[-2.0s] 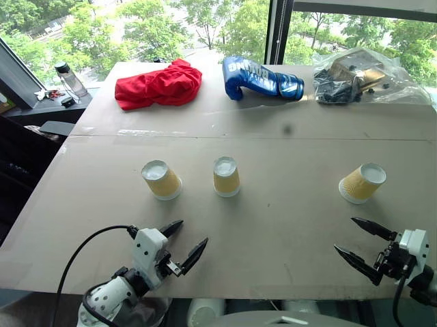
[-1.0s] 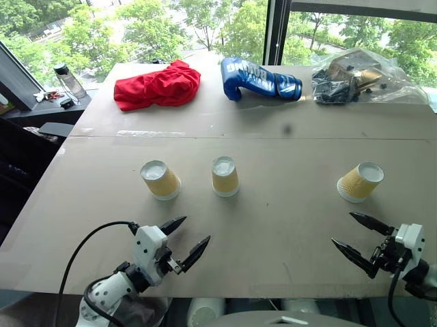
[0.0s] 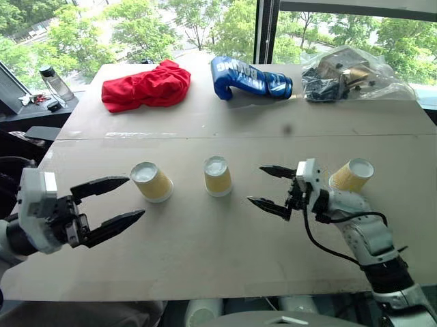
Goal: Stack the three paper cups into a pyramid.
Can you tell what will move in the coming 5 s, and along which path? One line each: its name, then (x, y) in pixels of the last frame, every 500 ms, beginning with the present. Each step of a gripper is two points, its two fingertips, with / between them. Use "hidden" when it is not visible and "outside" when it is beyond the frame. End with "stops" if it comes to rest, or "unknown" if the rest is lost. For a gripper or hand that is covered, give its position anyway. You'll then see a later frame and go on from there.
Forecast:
yellow paper cup: (217, 177) (215, 176) (214, 175) (243, 156) (249, 153) stops
yellow paper cup: (351, 178) (349, 176) (347, 175) (347, 175) (347, 175) (351, 176) (351, 176) (350, 176) (315, 162) (290, 154) (277, 153)
left gripper: (130, 178)/(145, 211) (128, 175)/(145, 208) (126, 174)/(142, 207) (151, 155)/(169, 185) (176, 148)/(191, 178) (238, 141)/(249, 176) (249, 142)/(256, 178) (250, 142)/(257, 179) (224, 145)/(238, 176) (210, 146)/(227, 174) (203, 145)/(222, 173)
right gripper: (259, 168)/(247, 198) (216, 154)/(201, 182) (216, 157)/(201, 176) (249, 140)/(232, 153) (255, 131)/(235, 153) (329, 132)/(299, 155) (382, 157)/(343, 164) (371, 162)/(343, 164) (329, 146)/(307, 153) (302, 137)/(282, 146) (286, 135)/(267, 146)

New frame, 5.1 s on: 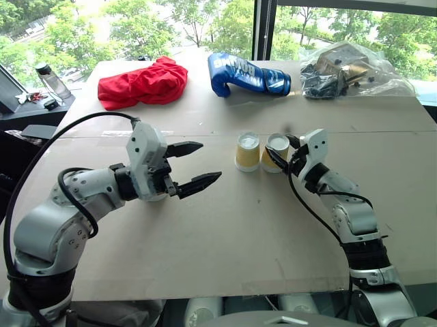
yellow paper cup: (151, 181) (151, 181) (153, 180) (153, 180) (153, 180) (153, 180) (176, 150) (230, 113) (271, 122) (276, 127) (277, 127)
left gripper: (203, 144)/(222, 172) (197, 142)/(218, 168) (140, 162)/(179, 166) (126, 173)/(165, 171) (131, 167)/(167, 164) (133, 165)/(164, 162) (158, 132)/(188, 133) (218, 89)/(245, 101) (268, 96)/(289, 114) (276, 101)/(295, 121) (280, 87)/(296, 112)
right gripper: (284, 135)/(265, 146) (294, 134)/(268, 149) (309, 160)/(295, 187) (304, 167)/(299, 207) (298, 157)/(290, 197) (296, 157)/(288, 196) (304, 160)/(293, 198) (327, 162)/(307, 192) (339, 161)/(315, 184) (334, 159)/(310, 183) (335, 152)/(309, 177)

